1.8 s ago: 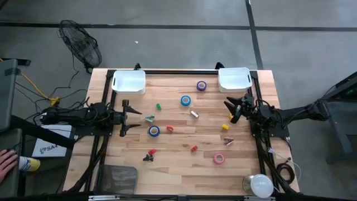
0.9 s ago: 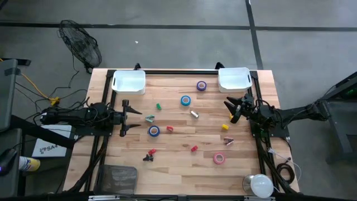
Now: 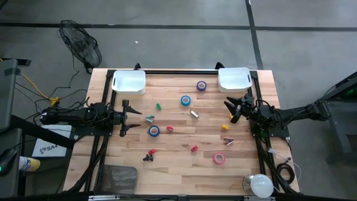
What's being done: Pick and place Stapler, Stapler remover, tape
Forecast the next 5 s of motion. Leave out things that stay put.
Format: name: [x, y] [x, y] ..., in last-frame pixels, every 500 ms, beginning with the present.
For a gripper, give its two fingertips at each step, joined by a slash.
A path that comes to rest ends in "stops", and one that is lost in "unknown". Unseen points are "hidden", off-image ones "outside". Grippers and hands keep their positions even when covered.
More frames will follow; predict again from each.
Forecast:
robot's right gripper: [224, 102]/[226, 98] [224, 102]/[226, 98] [224, 102]/[226, 98] [224, 102]/[226, 98] [223, 102]/[226, 99] [223, 104]/[225, 100] [224, 102]/[227, 97] [228, 97]/[232, 92] [231, 106]/[235, 102] [233, 107]/[238, 103] [234, 112]/[239, 110]

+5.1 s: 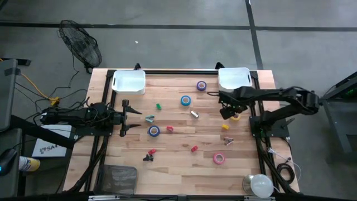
yellow tape roll: [235, 116] [235, 116] [235, 115] [235, 113] hidden hidden [198, 110] [191, 112] [184, 115] [178, 121] [168, 119]
robot's left gripper: [142, 115]/[141, 125] [142, 115]/[141, 126] [142, 115]/[141, 126] [142, 115]/[141, 126] [142, 115]/[141, 125] [142, 115]/[141, 125] [141, 111]/[142, 121] [142, 113]/[141, 123] [141, 105]/[142, 115] [139, 101]/[141, 112] [141, 100]/[144, 110]
robot's right gripper: [234, 113]/[239, 111] [232, 116]/[237, 114] [230, 118]/[233, 116] [230, 117]/[231, 117] [218, 115]/[219, 114] [205, 115]/[205, 114] [191, 117]/[191, 115] [187, 119]/[187, 118] [187, 119]/[186, 117] [177, 127]/[177, 126] [162, 127]/[161, 126]

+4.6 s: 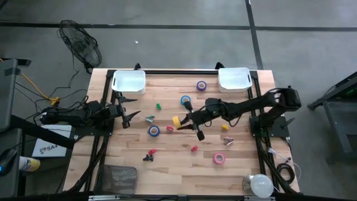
yellow tape roll: [177, 122] [165, 118] [154, 114] [155, 116] [154, 114] [154, 114] [144, 125] [132, 144] [128, 159] hidden hidden
robot's left gripper: [138, 101]/[141, 111] [142, 100]/[145, 110] [153, 104]/[154, 116] [156, 104]/[158, 113] [157, 109]/[157, 110] [157, 110]/[157, 111] [146, 122]/[146, 123] [135, 140]/[135, 141] [128, 166]/[128, 167] [122, 175]/[122, 177] [128, 173]/[127, 175]
robot's right gripper: [176, 129]/[175, 128] [159, 127]/[158, 125] [155, 121]/[154, 120] [155, 123]/[155, 122] [155, 121]/[154, 118] [162, 116]/[162, 108] [177, 119]/[176, 111] [179, 111]/[180, 103] stops

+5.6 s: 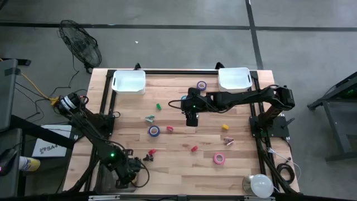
purple tape roll: [201, 86] [201, 86] [201, 86] [201, 86] [201, 86] [201, 86] [201, 86] [201, 86] [199, 89] [194, 94] [190, 106]
robot's left gripper: [131, 170]/[130, 177] [133, 170]/[132, 178] [148, 139]/[146, 146] [151, 126]/[148, 132] [151, 125]/[149, 131] [150, 123]/[148, 129] [155, 120]/[154, 127] [160, 116]/[160, 123] [162, 111]/[162, 118] [161, 109]/[161, 116] [160, 108]/[161, 115]
robot's right gripper: [183, 112]/[183, 104] [183, 113]/[184, 105] [194, 113]/[194, 105] [205, 104]/[206, 96] [203, 91]/[204, 84] [203, 90]/[203, 84] [203, 91]/[203, 85] [203, 93]/[203, 89] [203, 94]/[204, 93] [195, 97]/[195, 96] [188, 113]/[188, 112]

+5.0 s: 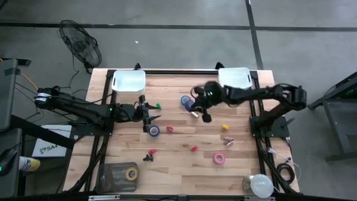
purple tape roll: [190, 106] [187, 119] [187, 121] [186, 120] [186, 119] [186, 119] [185, 117] [181, 116] [179, 117] [179, 117] [173, 120]
robot's left gripper: [160, 108]/[161, 115] [161, 109]/[162, 116] [162, 107]/[163, 115] [167, 108]/[168, 115] [175, 108]/[176, 116] [178, 108]/[179, 115] [178, 108]/[179, 115] [178, 108]/[179, 116] [178, 110]/[178, 113] [178, 112]/[178, 113] [174, 113]/[174, 114]
robot's right gripper: [188, 113]/[188, 112] [187, 127]/[187, 126] [187, 127]/[187, 126] [187, 127]/[186, 125] [186, 126]/[186, 125] [185, 124]/[185, 123] [185, 123]/[184, 121] [179, 122]/[178, 121] [179, 123]/[178, 122] [179, 124]/[178, 120] [184, 117]/[184, 109]

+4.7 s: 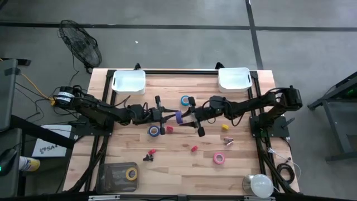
purple tape roll: [179, 117] [168, 122] [153, 140] [138, 159] [125, 175] [122, 177] stops
robot's left gripper: [178, 112]/[178, 113] [167, 119]/[167, 120] [147, 136]/[146, 137] [134, 157]/[134, 158] [125, 170]/[125, 172] [117, 171]/[117, 172] [117, 171]/[117, 176] [123, 156]/[123, 161] [136, 130]/[138, 135] [165, 126]/[165, 131] [178, 121]/[178, 126]
robot's right gripper: [179, 124]/[178, 118] [187, 115]/[187, 107] [189, 117]/[189, 109] [193, 115]/[193, 108] [194, 116]/[195, 109] [194, 116]/[195, 109] [194, 116]/[195, 109] [198, 118]/[198, 112] [211, 131]/[211, 125] [220, 143]/[220, 138] [225, 156]/[224, 150]

